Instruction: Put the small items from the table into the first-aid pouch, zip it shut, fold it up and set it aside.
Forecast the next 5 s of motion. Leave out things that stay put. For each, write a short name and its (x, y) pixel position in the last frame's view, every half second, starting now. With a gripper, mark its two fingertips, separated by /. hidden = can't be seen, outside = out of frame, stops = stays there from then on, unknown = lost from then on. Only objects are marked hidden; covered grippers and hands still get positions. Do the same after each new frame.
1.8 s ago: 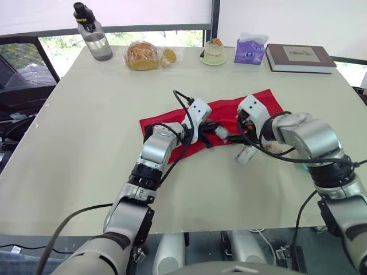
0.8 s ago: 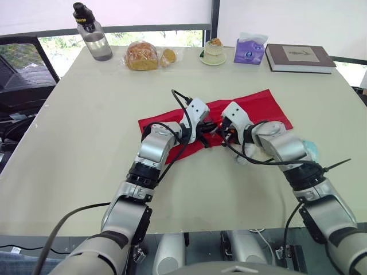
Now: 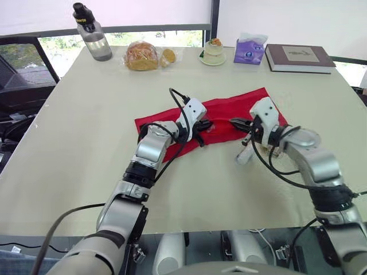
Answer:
white wrapped gauze roll: (204, 120) (198, 119) (198, 119) (197, 118) (197, 118) (197, 117) (200, 117) (200, 117) (200, 117) hidden hidden
white wrapped gauze roll: (245, 154) (245, 154) (245, 154) (245, 154) (245, 154) (245, 154) (247, 155) (247, 155) (247, 157) (241, 153) (235, 151)
left gripper: (213, 122)/(212, 124) (205, 121)/(204, 123) (205, 121)/(204, 123) (204, 120)/(202, 123) (204, 120)/(202, 123) (204, 119)/(203, 121) (206, 119)/(205, 121) stops
right gripper: (230, 119)/(231, 121) (304, 135)/(287, 151) (366, 149)/(349, 166) outside outside (329, 148)/(317, 174) (259, 135)/(256, 163) (247, 136)/(249, 160) (243, 145)/(244, 168) (238, 147)/(236, 157) (234, 141)/(229, 161)

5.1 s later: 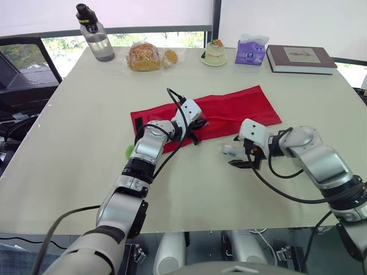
red first-aid pouch: (205, 119) (205, 119) (207, 119) (209, 122) (211, 124) stops
white wrapped gauze roll: (233, 151) (234, 151) (228, 135) (225, 129) (222, 124) (222, 123) (222, 124) (222, 124) (218, 119) (215, 116) (215, 116)
green ring zipper pull: (137, 152) (137, 152) (138, 152) (143, 157) hidden hidden hidden hidden hidden hidden hidden
left gripper: (208, 121)/(206, 123) (207, 121)/(206, 123) (209, 121)/(208, 124) (213, 124)/(212, 127) stops
right gripper: (233, 140)/(228, 163) (241, 148)/(238, 155) (236, 136)/(233, 141) (229, 129)/(226, 133) (224, 124)/(222, 128) (227, 122)/(222, 131) (236, 127)/(231, 134) (234, 129)/(232, 133) (224, 125)/(222, 127) (235, 125)/(233, 128) (262, 130)/(260, 133)

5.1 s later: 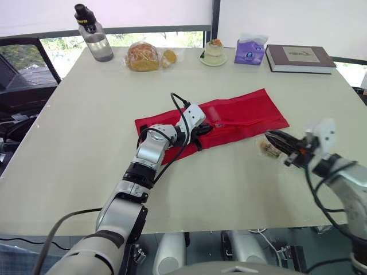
red first-aid pouch: (211, 124) (209, 124) (208, 124) (205, 123) (199, 123) (195, 123) (195, 123) (207, 126) (220, 128) stops
white wrapped gauze roll: (214, 116) (213, 116) (211, 115) (208, 115) (201, 115) (198, 115) (198, 115) (210, 116) (223, 117) stops
tan bandage in clear wrapper: (271, 150) (271, 150) (271, 150) (271, 150) (271, 150) (271, 148) (265, 146) (256, 139) (246, 131) (241, 127) (240, 127)
green ring zipper pull: hidden hidden hidden (132, 158) (126, 157) (121, 156) (121, 156) hidden hidden hidden (164, 176)
left gripper: (213, 127)/(212, 129) (212, 127)/(210, 129) (209, 126)/(208, 129) (205, 126)/(204, 128) (198, 126)/(197, 128) (194, 126)/(193, 128) (195, 126)/(194, 128) (208, 128)/(207, 130) (222, 130)/(220, 132) (225, 130)/(224, 133) (227, 131)/(225, 133)
right gripper: (267, 131)/(265, 134) (344, 151)/(328, 169) (363, 156)/(352, 177) (335, 154)/(319, 175) (296, 147)/(283, 167) (281, 145)/(273, 158) (275, 145)/(269, 153) (264, 138)/(260, 145) (253, 131)/(250, 136) (244, 128)/(241, 132) (239, 127)/(236, 131)

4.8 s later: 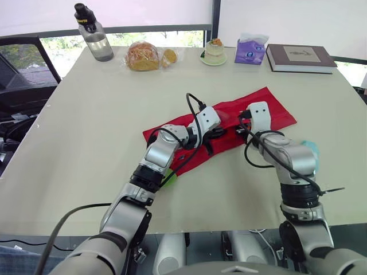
red first-aid pouch: (219, 129) (221, 130) (226, 137) (224, 137) (223, 138) (221, 138) (218, 136) (216, 134) (213, 132) stops
white wrapped gauze roll: (222, 116) (224, 117) (226, 123) (225, 123) (223, 123) (221, 124) (218, 123) (214, 122) (210, 121) hidden hidden
tan bandage in clear wrapper: (238, 125) (242, 131) (247, 141) (240, 131) (238, 130) (236, 129) (232, 130) (227, 130) (222, 130) hidden hidden
green ring zipper pull: (164, 176) (165, 176) (159, 178) (162, 184) (163, 187) (165, 191) (154, 179) (143, 167) (132, 156) (130, 154) (130, 154)
left gripper: (226, 131)/(225, 133) (228, 131)/(227, 133) (230, 137)/(229, 139) (230, 139)/(229, 141) (229, 138)/(228, 141) (229, 138)/(228, 140) (220, 131)/(219, 140) (211, 124)/(211, 139) (202, 118)/(203, 139) (228, 116)/(231, 140) (252, 120)/(254, 143)
right gripper: (239, 126)/(236, 130) (240, 129)/(236, 133) (248, 139)/(244, 143) (241, 135)/(239, 138) (242, 144)/(239, 146) (243, 152)/(240, 155) (272, 148)/(265, 157) (302, 144)/(290, 159) (331, 141)/(314, 162) (342, 138)/(322, 160) (352, 153)/(327, 172)

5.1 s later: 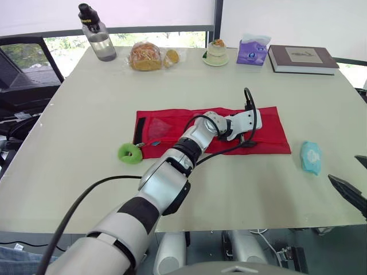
red first-aid pouch: (213, 132) (211, 131) (205, 130) (194, 129) (188, 130) (186, 130) stops
white wrapped gauze roll: (198, 123) (197, 122) (192, 120) (183, 120) (176, 120) (175, 121) (176, 121) (177, 122) (176, 122) stops
white wrapped gauze roll: hidden hidden (203, 117) (193, 116) (187, 117) (186, 117) (187, 117) (188, 118) (187, 119) stops
light blue packet: (311, 158) (311, 158) (311, 158) (311, 158) (311, 157) (301, 148) (274, 136) (247, 124) (236, 119) stops
green ring zipper pull: (130, 154) (129, 154) (124, 155) (113, 155) (104, 152) (101, 152) (103, 153) (104, 154) (103, 157) (102, 160) (101, 161)
left gripper: (256, 120)/(257, 143) (254, 124)/(255, 138) (246, 129)/(246, 131) (236, 128)/(235, 131) (230, 129)/(230, 132) (231, 129)/(230, 132) (233, 131)/(233, 133) (236, 132)/(235, 134) (235, 130)/(235, 133) (233, 128)/(232, 130) (229, 125)/(231, 131)
right gripper: (354, 156)/(328, 175) (355, 162)/(327, 179) (343, 161)/(316, 173) (328, 157)/(302, 166) (321, 157)/(298, 162) (308, 153)/(301, 157) (280, 140)/(275, 144) (252, 127)/(248, 131) (241, 122)/(233, 131) (246, 124)/(231, 138) (265, 127)/(248, 138)

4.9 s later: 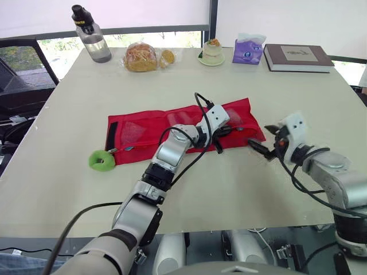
red first-aid pouch: (186, 131) (181, 132) (190, 132) (229, 139) (265, 142) (267, 143) (270, 143) (271, 143) (275, 144) stops
white wrapped gauze roll: (174, 123) hidden (182, 126) (218, 131) (251, 134) (253, 134) (255, 134) (256, 134) (260, 134) stops
white wrapped gauze roll: (185, 119) hidden (193, 122) (229, 128) (262, 130) (264, 131) (266, 131) (267, 131) (271, 131) stops
tan bandage in clear wrapper: hidden hidden (204, 127) (241, 134) (275, 136) (277, 137) (279, 137) (280, 137) (284, 137) stops
light blue packet: (234, 119) (230, 117) (239, 120) (279, 129) (316, 133) (317, 134) (319, 135) (320, 135) (325, 136) (327, 137) (328, 137)
green ring zipper pull: (102, 160) (98, 163) (109, 162) (148, 164) (185, 164) (187, 163) (189, 162) (191, 163) (198, 162) (202, 160) (205, 160)
left gripper: (233, 128)/(232, 130) (216, 116)/(225, 137) (182, 119)/(191, 141) (187, 117)/(195, 142) (190, 119)/(197, 143) (196, 125)/(199, 139) (201, 130)/(202, 136) (206, 137)/(205, 139) (210, 139)/(209, 141) (212, 137)/(211, 140) (213, 139)/(212, 141)
right gripper: (264, 127)/(247, 140) (269, 128)/(252, 132) (262, 134)/(259, 137) (300, 147)/(298, 150) (327, 150)/(323, 155) (311, 141)/(302, 153) (295, 131)/(280, 151) (275, 130)/(260, 155) (235, 139)/(225, 165) (201, 156)/(197, 184) (202, 160)/(200, 175)

